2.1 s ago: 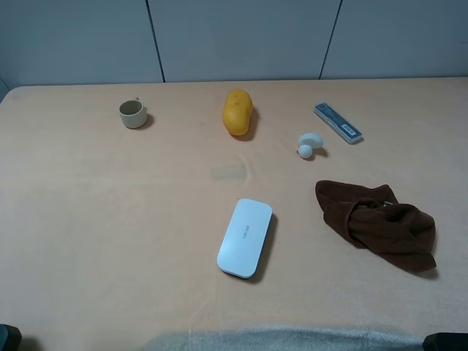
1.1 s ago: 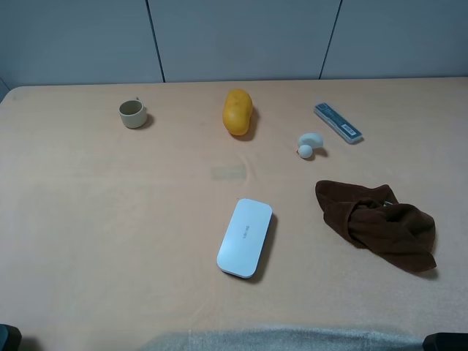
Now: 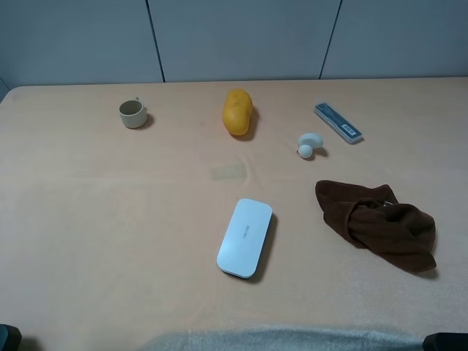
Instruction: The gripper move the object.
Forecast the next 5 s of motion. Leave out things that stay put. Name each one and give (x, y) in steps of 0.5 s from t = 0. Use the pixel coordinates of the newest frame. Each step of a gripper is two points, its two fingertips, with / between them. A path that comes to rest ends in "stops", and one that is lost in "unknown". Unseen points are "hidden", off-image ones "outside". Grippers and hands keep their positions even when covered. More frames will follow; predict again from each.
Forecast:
brown cloth: (380, 223) (380, 223) (380, 223) (380, 223) (379, 223) (379, 224) (378, 224) (379, 226) (380, 228) (382, 223) (389, 211)
black robot gripper: outside (426, 187)/(467, 184) (393, 192)/(457, 189) (367, 200)/(431, 197) (354, 214)/(411, 210) (346, 226)/(402, 220) (344, 231)/(400, 224) (354, 229)/(390, 224) (363, 227)/(379, 224) (368, 220)/(377, 218) (375, 206)/(384, 205)

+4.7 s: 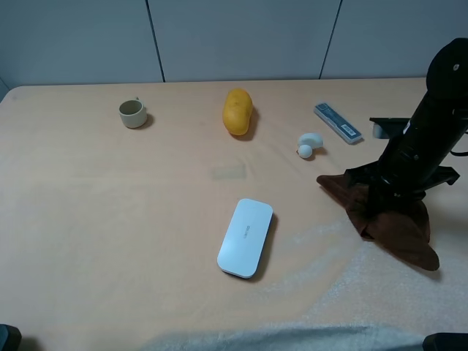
brown cloth: (385, 219) (393, 206) (404, 198) (407, 173) (378, 148) (321, 119) (258, 108) (195, 97) (143, 93) (103, 94) (86, 101)
black robot gripper: (370, 214)/(379, 213) (379, 200)/(388, 199) (389, 190)/(398, 189) (391, 163)/(400, 161) (363, 139)/(371, 137) (308, 114)/(316, 112) (244, 104)/(253, 102) (181, 94)/(190, 91) (130, 90)/(139, 87) (92, 92)/(101, 89) (76, 100)/(85, 96)

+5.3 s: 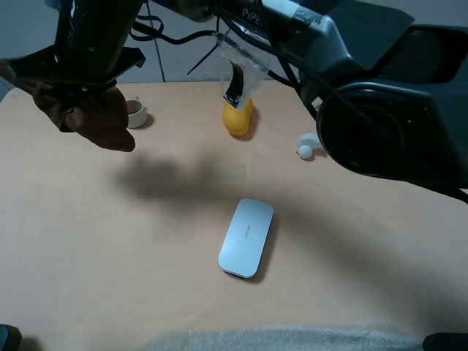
brown cloth: (76, 105) (65, 100) (66, 113) (73, 124) (82, 126) (87, 137) (91, 150) stops
black robot gripper: (67, 105)/(76, 101) (60, 107)/(69, 103) (62, 124)/(71, 119) (73, 133)/(81, 128) (83, 137)/(91, 131) (82, 146)/(105, 130) (75, 155)/(125, 121) (76, 151)/(126, 116) (86, 135)/(132, 102) (91, 106)/(144, 76) (94, 72)/(155, 41)

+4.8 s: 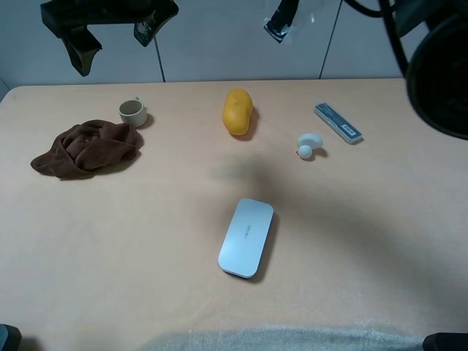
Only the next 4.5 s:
black robot gripper: (84, 75)/(144, 45) (115, 66)/(179, 32) (177, 75)/(241, 34) (269, 115)/(326, 63) (367, 174)/(414, 103) outside outside outside outside outside

